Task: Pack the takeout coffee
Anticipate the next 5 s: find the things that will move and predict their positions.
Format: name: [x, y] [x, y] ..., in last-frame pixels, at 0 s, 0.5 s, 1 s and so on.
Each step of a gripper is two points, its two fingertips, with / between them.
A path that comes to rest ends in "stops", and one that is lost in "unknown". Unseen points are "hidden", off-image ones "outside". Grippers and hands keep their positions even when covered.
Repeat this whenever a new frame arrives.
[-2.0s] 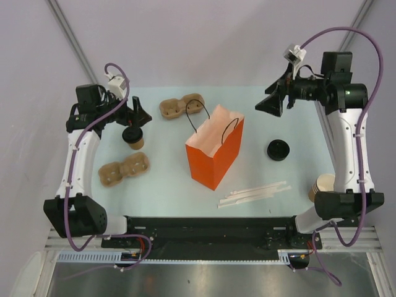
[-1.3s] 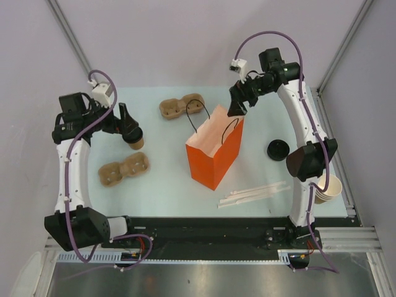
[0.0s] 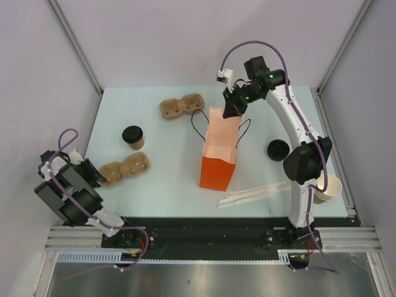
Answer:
orange paper bag: [220, 149] [220, 149] [220, 149] [220, 149] [219, 150] [219, 150] [219, 152] [217, 155] [214, 155] [211, 156] [208, 157]
brown pulp cup carrier: [124, 170] [130, 167] [147, 168] [157, 173] [157, 173] [155, 173] [148, 159] [142, 105] [165, 82] [191, 98] [202, 121]
robot's left gripper: [101, 185]/[106, 180] [111, 178]/[111, 178] [129, 164]/[130, 164] [136, 159]/[141, 164] [130, 162]/[137, 164] [134, 163]/[137, 164] [131, 150]/[131, 150] [111, 88]/[111, 88] [128, 56]/[128, 56] [169, 78]/[169, 78] [185, 103]/[185, 103]
robot's right gripper: [224, 117]/[224, 117] [224, 117]/[224, 117] [224, 117]/[224, 117] [223, 117]/[223, 117] [224, 119]/[224, 119] [223, 119]/[223, 119] [221, 120]/[221, 120] [219, 123]/[219, 123] [216, 123]/[216, 123] [213, 123]/[213, 123] [212, 123]/[212, 123]

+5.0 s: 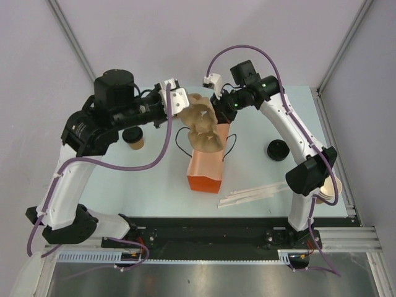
orange paper bag: [208, 157] [207, 157] [205, 156] [205, 155] [205, 155] [205, 156] [202, 156] [200, 155] [198, 155] [195, 154] [190, 154]
brown pulp cup carrier: [202, 122] [208, 147] [205, 157] [205, 153] [205, 150] [204, 155] [204, 158] [202, 157] [201, 156] [198, 155] [194, 151]
robot's left gripper: [185, 103]/[185, 103] [197, 122]/[197, 122] [201, 135]/[201, 135] [201, 130]/[201, 130] [202, 126]/[202, 126] [200, 139]/[200, 139] [202, 139]/[202, 139] [201, 143]/[201, 143] [200, 143]/[200, 143] [199, 143]/[199, 143] [197, 135]/[199, 142]

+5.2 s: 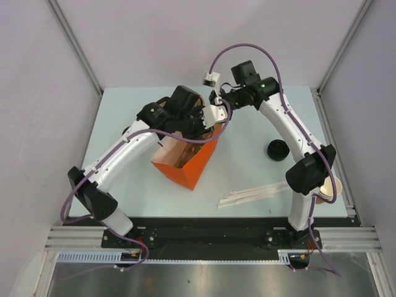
orange paper bag: [188, 153] [195, 155] [197, 159] [204, 165] [210, 167] [211, 161] [212, 161] [211, 160] stops
brown pulp cup carrier: [192, 150] [196, 159] [197, 164] [201, 170] [207, 171] [208, 168] [208, 167] [206, 166] stops
robot's left gripper: [198, 128]/[201, 137] [197, 120]/[202, 132] [187, 100]/[198, 122] [130, 91]/[154, 100] [130, 109]/[150, 112] [121, 119]/[141, 121] [119, 128]/[139, 130] [121, 132]/[140, 134] stops
robot's right gripper: [206, 123]/[206, 123] [207, 125]/[207, 125] [207, 127]/[207, 127] [206, 136]/[206, 136] [206, 140]/[206, 140] [207, 129]/[207, 129] [205, 128]/[205, 128] stops

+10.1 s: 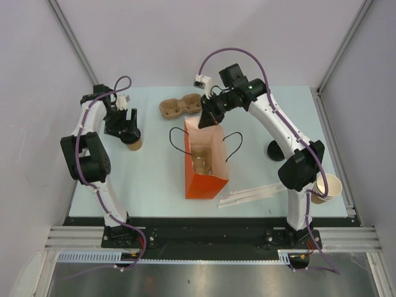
orange paper bag: [206, 160] [206, 159] [203, 157] [198, 154] [196, 156] [195, 157] [191, 158] [187, 158] [187, 158] [187, 157] [187, 154]
coffee cup with black lid: [131, 139] [130, 137] [135, 119] [152, 92] [171, 115] [189, 138] hidden hidden hidden hidden hidden
robot's left gripper: [121, 137]/[138, 136] [122, 137]/[137, 136] [115, 118]/[132, 118] [139, 80]/[156, 93] [181, 101]/[190, 123] [188, 130]/[196, 148] [188, 132]/[196, 149] [185, 138]/[192, 155] [186, 141]/[191, 158] [183, 141]/[189, 158] [179, 141]/[185, 158]
robot's right gripper: [199, 127]/[199, 127] [199, 127]/[199, 127] [200, 126]/[200, 126] [199, 123]/[199, 123] [202, 120]/[202, 120] [201, 121]/[201, 121] [210, 126]/[210, 126] [213, 132]/[220, 128] [199, 123]/[206, 114] [195, 127]/[195, 127] [196, 132]/[199, 127]

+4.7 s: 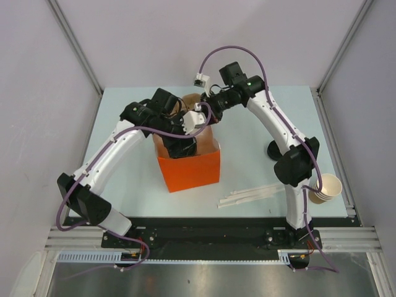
orange paper bag: [187, 157] [186, 153] [185, 149] [184, 149] [184, 157] [184, 162] [182, 163] [181, 163] [181, 162] [183, 161] [184, 153]
robot's left gripper: [180, 139]/[186, 156] [179, 142]/[185, 159] [177, 144]/[183, 161] [172, 153]/[179, 171] [170, 155]/[177, 173] [179, 153]/[185, 172] [180, 153]/[187, 172] [185, 152]/[190, 171] [187, 153]/[192, 172] [188, 154]/[193, 173] [188, 151]/[193, 169]
robot's right gripper: [197, 127]/[197, 127] [194, 131]/[197, 125] [191, 128]/[191, 128] [190, 131]/[190, 131] [188, 138]/[188, 138] [188, 139]/[188, 139] [187, 141]/[187, 141] [187, 140]/[187, 140] [187, 140]/[187, 140] [188, 139]/[188, 139] [188, 134]/[188, 134]

